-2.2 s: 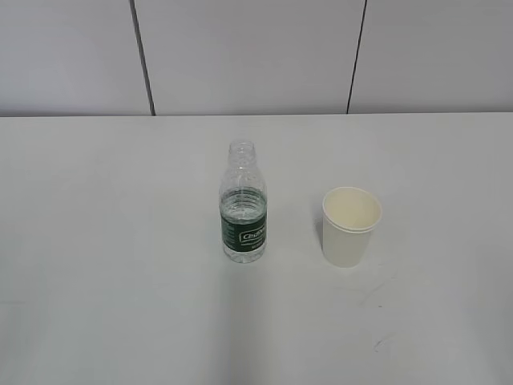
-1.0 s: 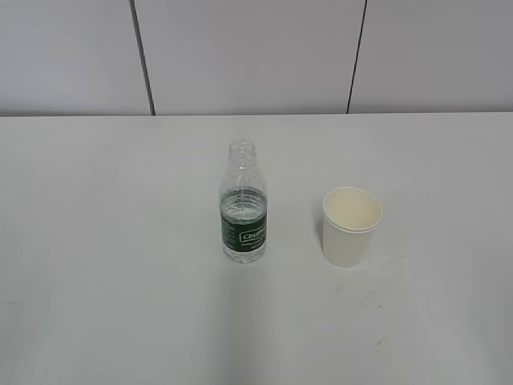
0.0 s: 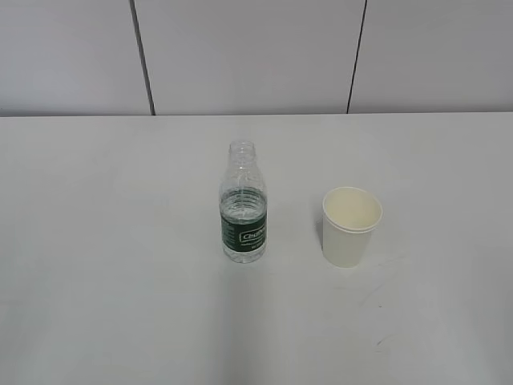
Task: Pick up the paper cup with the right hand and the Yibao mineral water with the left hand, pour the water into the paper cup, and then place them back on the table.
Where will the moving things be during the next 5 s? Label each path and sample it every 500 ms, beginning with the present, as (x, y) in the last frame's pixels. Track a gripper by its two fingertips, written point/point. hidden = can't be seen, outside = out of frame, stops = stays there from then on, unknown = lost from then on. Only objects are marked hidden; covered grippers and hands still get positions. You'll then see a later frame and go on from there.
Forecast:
robot's left gripper: outside outside outside outside outside outside/(18, 175) (24, 193)/(55, 201) (67, 244)/(92, 255) (98, 232)/(120, 246) stops
robot's right gripper: outside outside outside outside outside (483, 192)/outside (446, 217)/(494, 199) (412, 290)/(450, 270) (379, 289)/(410, 262) (352, 257)/(385, 231) (337, 241)/(367, 217)

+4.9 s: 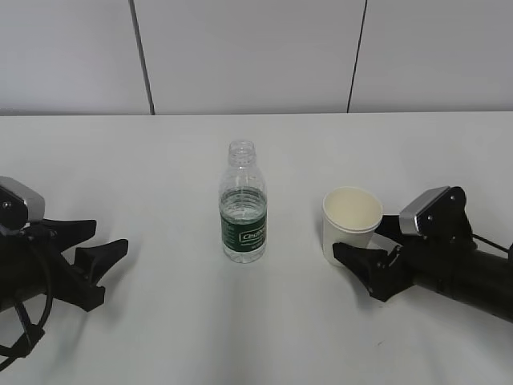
clear water bottle with green label: (243, 206) (243, 206) (243, 206) (243, 206) (243, 206) (243, 206) (243, 206) (249, 208) (247, 204) (246, 202) (241, 182)
white paper cup: (350, 226) (348, 222) (346, 223) (346, 222) (347, 222) (347, 221) (347, 221) (347, 221) (347, 221) (338, 226) (316, 232)
robot's left gripper: (99, 231)/(121, 245) (99, 231)/(121, 245) (102, 224)/(124, 237) (124, 218)/(143, 232) (158, 188)/(175, 206) (214, 207)/(229, 231) (237, 209)/(252, 233) (254, 214)/(269, 239) (253, 210)/(266, 228) (251, 207)/(262, 224) (246, 181)/(257, 201)
robot's right gripper: (339, 248)/(370, 224) (327, 245)/(355, 221) (329, 243)/(352, 221) (330, 242)/(352, 221) (330, 241)/(354, 220) (331, 241)/(354, 220) (331, 241)/(354, 220) (331, 241)/(354, 220) (331, 241)/(354, 220) (323, 247)/(344, 223) (312, 251)/(329, 225)

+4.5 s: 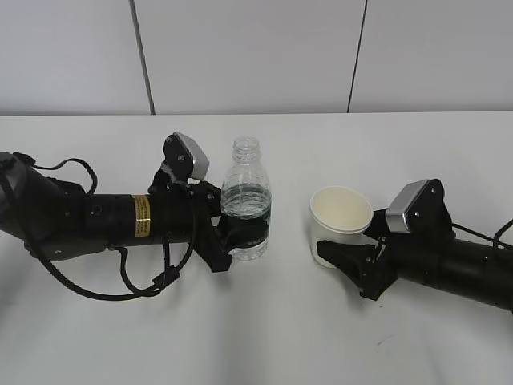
clear water bottle with green label: (246, 203) (241, 183) (236, 164) (233, 150) (231, 135) (234, 133) (238, 138) (240, 140) (237, 138) stops
white paper cup: (339, 226) (317, 232) (296, 238) (285, 231) (277, 224) (269, 229) (269, 232) (268, 233) (266, 241) (265, 244) (266, 245)
robot's left gripper: (251, 208)/(263, 225) (246, 182)/(257, 202) (239, 157)/(249, 181) (239, 142)/(248, 168) (236, 120)/(245, 147) (239, 113)/(246, 141) (240, 112)/(244, 140) (241, 113)/(243, 139) (240, 111)/(240, 135) (238, 106)/(239, 130) (238, 105)/(239, 128)
robot's right gripper: (324, 247)/(344, 223) (313, 251)/(331, 225) (279, 270)/(294, 237) (271, 252)/(287, 221) (261, 249)/(277, 218) (256, 253)/(271, 222) (256, 257)/(270, 224) (255, 258)/(269, 226) (254, 266)/(267, 231) (254, 271)/(266, 235) (255, 272)/(266, 236)

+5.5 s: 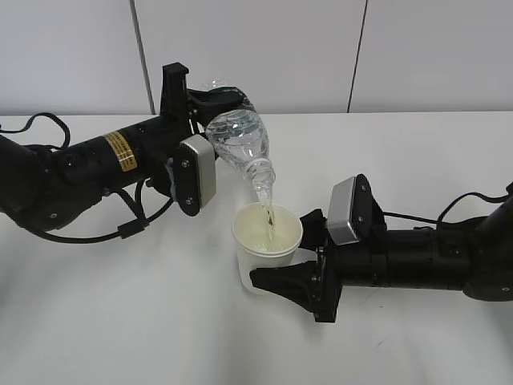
clear water bottle with green label: (236, 132) (236, 132) (240, 144) (223, 129) (209, 126) (210, 159) (230, 198) (246, 227) (255, 233) (255, 232) (249, 232)
white paper cup: (266, 247) (266, 248) (266, 246) (269, 239) (276, 229) (301, 210) (328, 200) (331, 202) (334, 205) (333, 212) (333, 212)
robot's left gripper: (239, 102)/(239, 125) (239, 101)/(239, 124) (240, 116)/(243, 140) (223, 110)/(238, 129) (206, 135)/(222, 147) (220, 167)/(232, 181) (242, 207)/(249, 225) (257, 234)/(263, 254) (264, 237)/(272, 257) (262, 235)/(272, 262) (252, 245)/(262, 273)
robot's right gripper: (256, 274)/(267, 238) (256, 275)/(268, 239) (256, 274)/(268, 236) (257, 267)/(269, 230) (261, 254)/(277, 221) (288, 229)/(311, 206) (309, 219)/(334, 200) (313, 218)/(338, 201) (314, 227)/(339, 211) (311, 229)/(341, 209) (314, 236)/(346, 217)

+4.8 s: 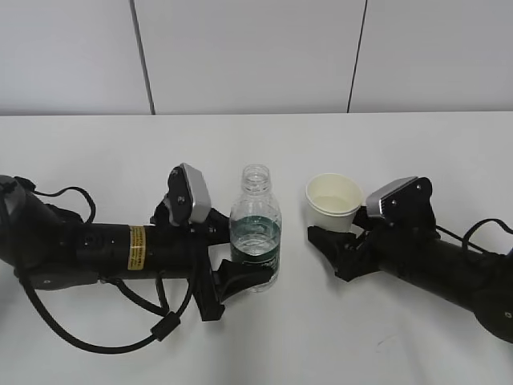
clear water bottle with green label: (256, 232) (241, 232) (231, 229) stops
robot's left gripper: (258, 241)/(268, 269) (248, 251)/(257, 280) (231, 229)/(242, 259) (206, 243)/(221, 274) (172, 232)/(189, 258) (151, 225)/(175, 244) (127, 216)/(157, 227) (69, 206)/(104, 209) (27, 203)/(67, 206) (3, 168)/(47, 171) (8, 163)/(51, 164)
robot's right gripper: (312, 233)/(343, 214) (317, 242)/(349, 223) (319, 245)/(352, 227) (322, 243)/(354, 226) (334, 243)/(369, 229) (377, 237)/(419, 231) (399, 227)/(443, 226) (411, 219)/(454, 221) (397, 211)/(438, 212) (400, 177)/(442, 178) (431, 161)/(478, 158)

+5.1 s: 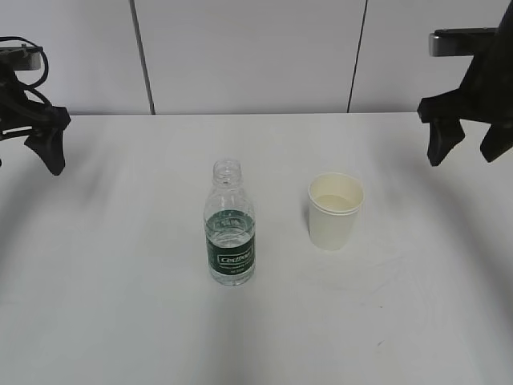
robot's left gripper: (8, 163)/(51, 164) (12, 160)/(55, 160) outside/(12, 186) outside outside outside outside stops
robot's right gripper: (437, 158)/(486, 154) (438, 125)/(487, 121) (484, 136)/outside outside outside outside/(298, 109) outside outside outside stops

